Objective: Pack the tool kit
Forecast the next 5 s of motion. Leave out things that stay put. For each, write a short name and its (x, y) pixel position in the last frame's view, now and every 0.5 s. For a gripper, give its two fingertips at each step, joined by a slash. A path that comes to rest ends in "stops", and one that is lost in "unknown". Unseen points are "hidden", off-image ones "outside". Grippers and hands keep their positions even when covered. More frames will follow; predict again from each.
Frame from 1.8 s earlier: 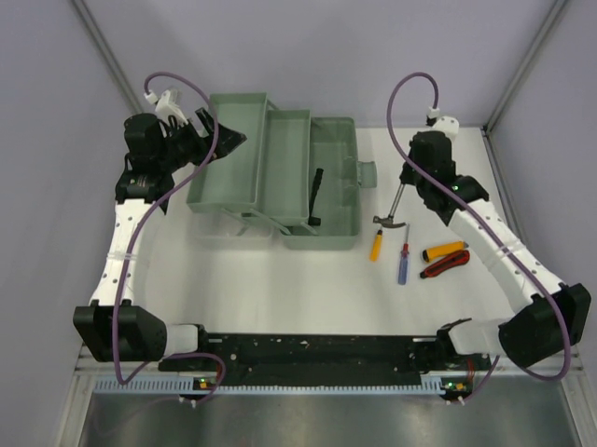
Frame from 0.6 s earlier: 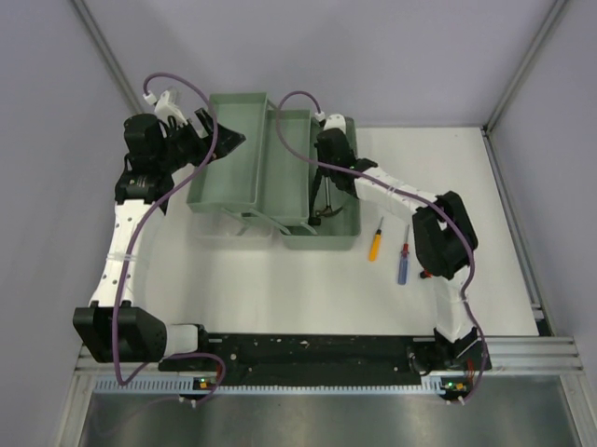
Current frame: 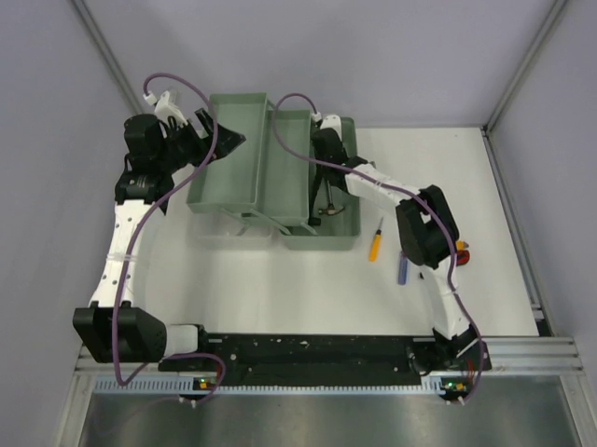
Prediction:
blue and red screwdriver: (404, 255) (404, 255) (404, 255) (403, 249) (398, 215) (374, 181) (302, 156) (282, 173) stops
robot's left gripper: (222, 145)/(243, 136) (223, 145)/(243, 136) (248, 144)/(266, 142) (264, 153)/(282, 155) (265, 153)/(282, 155) (261, 153)/(280, 154) (236, 148)/(262, 151) (234, 152)/(261, 153) stops
robot's right gripper: (324, 160)/(331, 159) (326, 157)/(337, 156) (397, 167)/(417, 172) (398, 252)/(415, 256) (401, 258)/(403, 259) (379, 161)/(382, 162) (295, 168)/(297, 168) (276, 176)/(289, 177) (310, 154)/(326, 155) (395, 208)/(410, 214) (378, 234)/(391, 238)

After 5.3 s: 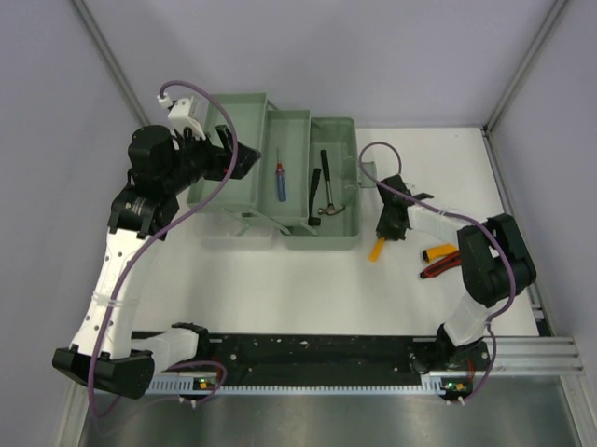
yellow screwdriver: (381, 241) (374, 187) (325, 179) (296, 184) stops
red utility knife: (445, 264) (445, 264) (445, 264) (445, 264) (445, 264) (445, 264) (445, 264) (444, 264) (442, 258) (441, 250) (422, 175)
robot's left gripper: (230, 151)/(258, 152) (230, 151)/(257, 152) (228, 151)/(256, 151) (228, 151)/(256, 151) (222, 148)/(252, 149) (227, 149)/(256, 152) (229, 147)/(257, 150) (229, 149)/(257, 152) (229, 150)/(257, 152) (229, 149)/(257, 152) (261, 152)/(280, 161)
robot's right gripper: (384, 237)/(385, 237) (391, 190)/(392, 190) (315, 147)/(316, 147) (293, 170)/(296, 170) (291, 160)/(302, 157) (387, 147)/(408, 151) (440, 235)/(458, 254) (447, 259)/(456, 271) (441, 257)/(451, 270) (446, 260)/(448, 263) (421, 173)/(423, 176)

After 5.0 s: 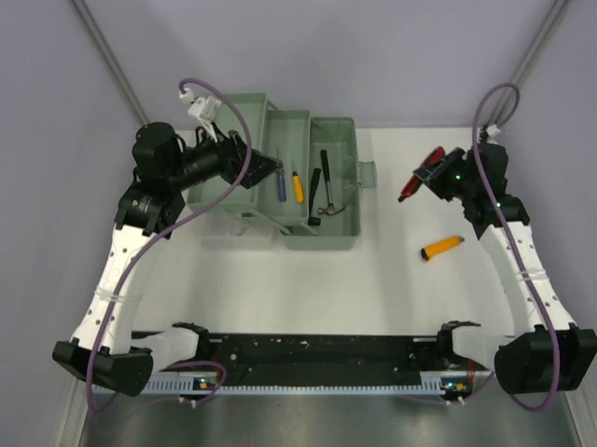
red utility knife: (422, 174) (348, 164) (319, 154) (313, 154) (278, 145) (229, 139) (224, 149) (224, 156) (225, 161) stops
robot's left gripper: (262, 153)/(281, 161) (297, 169)/(316, 180) (304, 172)/(327, 184) (306, 179)/(314, 183) (274, 170)/(284, 172) (226, 160)/(236, 160) (221, 169)/(231, 168) (209, 170)/(226, 168) (205, 152)/(235, 150) (209, 144)/(241, 144) (212, 145)/(243, 145)
robot's right gripper: (418, 173)/(421, 175) (326, 161)/(329, 162) (309, 154)/(312, 155) (305, 153)/(310, 156) (330, 145)/(352, 156) (369, 172)/(390, 190) (384, 190)/(401, 211) (396, 197)/(412, 219) (420, 223)/(440, 245) (435, 240)/(453, 260) (443, 241)/(451, 250)

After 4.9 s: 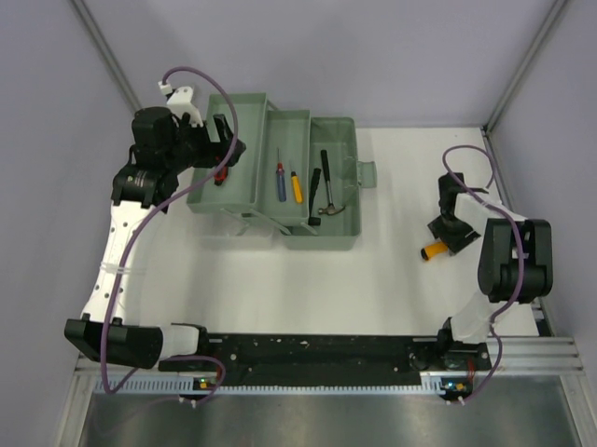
yellow utility knife: (442, 248) (441, 242) (439, 197) (387, 166) (340, 151) (310, 139) (279, 132) (240, 139) (240, 157) (241, 162) (241, 162)
robot's left gripper: (211, 145)/(242, 145) (221, 146)/(250, 147) (241, 146)/(265, 148) (267, 147)/(283, 149) (302, 149)/(309, 157) (316, 157)/(319, 163) (303, 155)/(308, 157) (240, 156)/(249, 156) (238, 173)/(249, 173) (223, 145)/(244, 144) (162, 171)/(178, 155)
robot's right gripper: (441, 240)/(454, 253) (445, 240)/(448, 243) (441, 192)/(446, 197) (386, 158)/(391, 160) (332, 136)/(335, 135) (303, 133)/(303, 132) (301, 133)/(313, 137) (331, 153)/(353, 163) (342, 166)/(365, 178) (347, 170)/(368, 185) (355, 179)/(377, 196)

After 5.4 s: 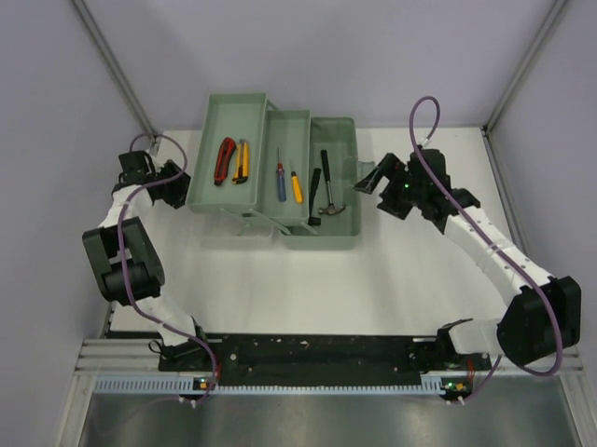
yellow screwdriver: (297, 183) (297, 183) (297, 183) (298, 181) (302, 180) (309, 180) (315, 181) (319, 182) (309, 181) hidden hidden
red utility knife: (225, 161) (225, 161) (225, 161) (230, 159) (244, 154) (258, 155) (270, 157) (278, 160) (269, 160) hidden hidden
yellow utility knife: (241, 162) (241, 162) (241, 162) (247, 159) (262, 155) (277, 155) (289, 157) (295, 160) (288, 160) hidden hidden
green toolbox with clear lid: (277, 172) (277, 172) (277, 172) (277, 171) (274, 170) (277, 169) (282, 169) (287, 168) (281, 166) (267, 165) (263, 168)
robot's left gripper: (195, 196)/(202, 186) (198, 190)/(204, 185) (203, 191)/(203, 191) (198, 184)/(198, 184) (191, 164)/(191, 164) (205, 152)/(205, 152) (223, 145)/(223, 145) (241, 144)/(241, 144) (242, 141)/(242, 141) (240, 138)/(240, 138) (282, 154)/(293, 154)
robot's right gripper: (358, 186)/(379, 204) (355, 202)/(377, 215) (356, 212)/(367, 218) (354, 217)/(358, 219) (350, 219)/(352, 220) (351, 219)/(353, 220) (353, 219)/(355, 219) (352, 219)/(354, 219) (343, 214)/(344, 215) (308, 217)/(311, 218) (297, 219)/(300, 222)

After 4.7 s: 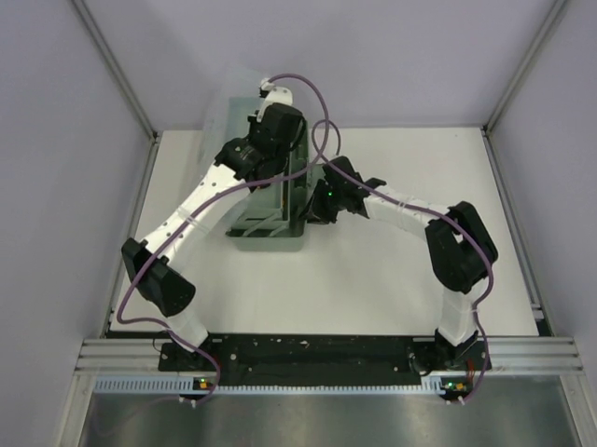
green toolbox with clear lid: (259, 166) (268, 170) (278, 175) (287, 179) (287, 179) (287, 179) (287, 179) (287, 179) (287, 179) (283, 180) (283, 180)
robot's left gripper: (259, 143)/(259, 143) (290, 147)/(307, 148) (280, 136)/(304, 136) (261, 142)/(285, 139) (238, 147)/(257, 137) (243, 157)/(260, 145) stops
robot's right gripper: (300, 219)/(303, 221) (303, 219)/(309, 223) (330, 209)/(340, 216) (361, 195)/(372, 201) (352, 197)/(362, 206) (335, 173)/(342, 181) (326, 157)/(330, 168) (322, 156)/(320, 172) (323, 157)/(321, 172) (318, 160)/(322, 174) (318, 160)/(325, 173)

